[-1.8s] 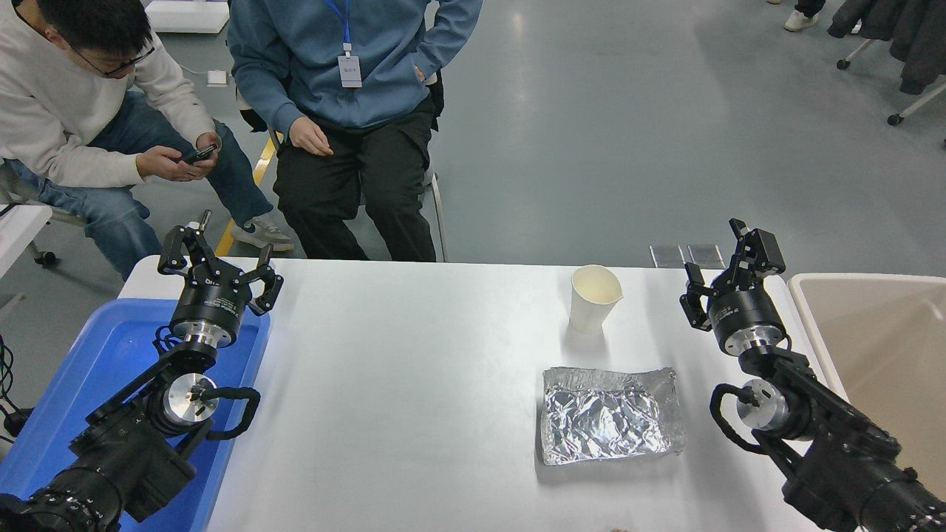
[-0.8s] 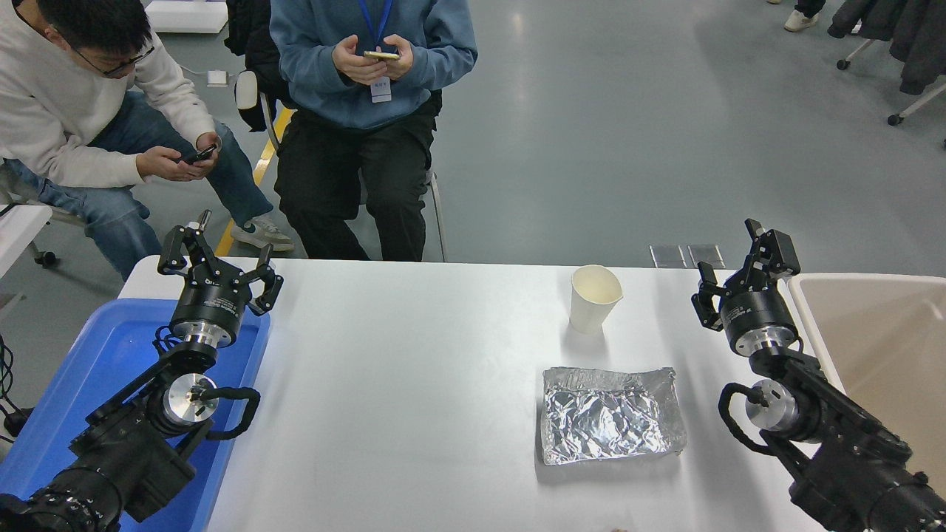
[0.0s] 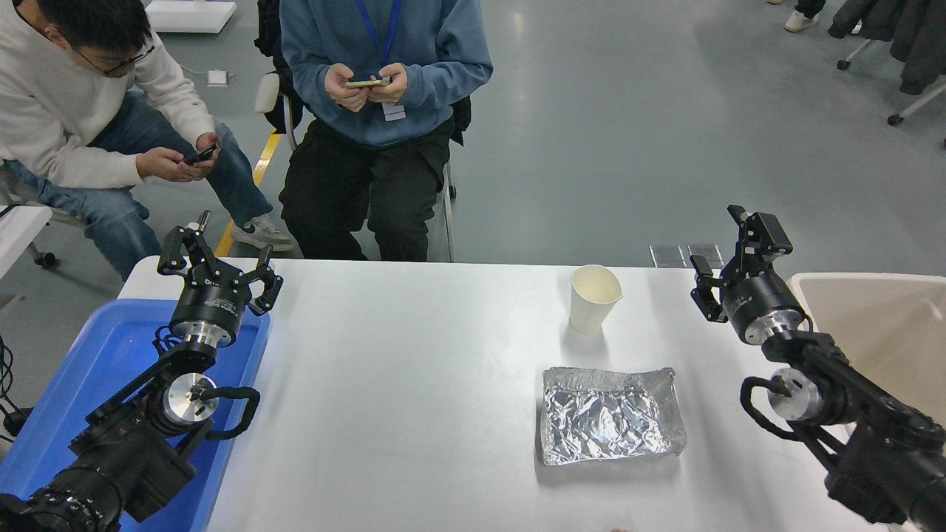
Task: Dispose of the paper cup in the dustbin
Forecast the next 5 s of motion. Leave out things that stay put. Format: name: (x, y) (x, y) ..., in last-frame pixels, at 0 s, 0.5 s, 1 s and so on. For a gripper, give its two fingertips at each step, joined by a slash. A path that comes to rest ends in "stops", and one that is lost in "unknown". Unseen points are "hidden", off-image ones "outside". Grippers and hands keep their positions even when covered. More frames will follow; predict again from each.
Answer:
white paper cup: (594, 299) (594, 299) (594, 299) (594, 299) (594, 299) (594, 299) (593, 299) (585, 299) (572, 296) (576, 268) (598, 223)
robot's right gripper: (730, 202)/(697, 249) (673, 209)/(677, 257) (625, 241)/(661, 269) (585, 264)/(632, 275) (578, 282)/(626, 286) (584, 287)/(632, 291) (587, 286)/(616, 288) (588, 294)/(588, 294) (589, 295)/(589, 295) (584, 266)/(584, 266) (618, 212)/(618, 212)

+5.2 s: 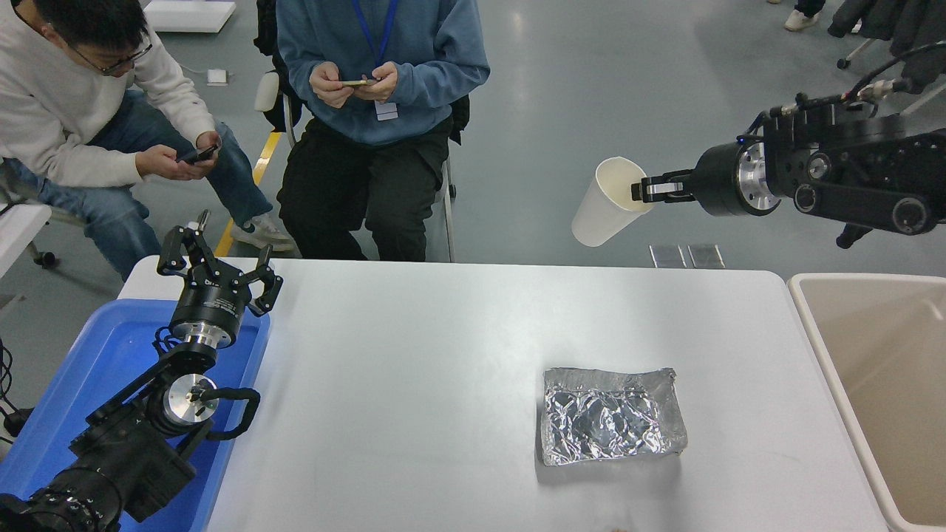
white paper cup: (610, 201) (655, 185) (787, 204) (898, 264) hidden hidden (940, 384) (936, 378) hidden hidden hidden
robot's right gripper: (632, 190)/(632, 190) (672, 173)/(672, 173) (811, 194)/(811, 194) outside outside outside outside outside outside (935, 313)/outside (916, 255)/(923, 310)

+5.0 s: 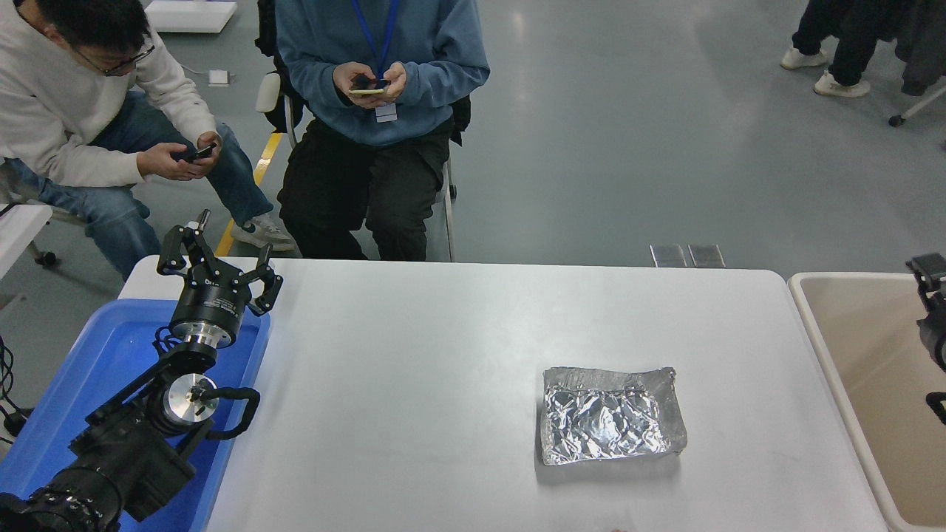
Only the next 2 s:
robot's right gripper: (916, 256)/(924, 311) (831, 171)/(811, 225) (716, 154)/(697, 204) (694, 184)/(669, 231) (715, 191)/(682, 234)

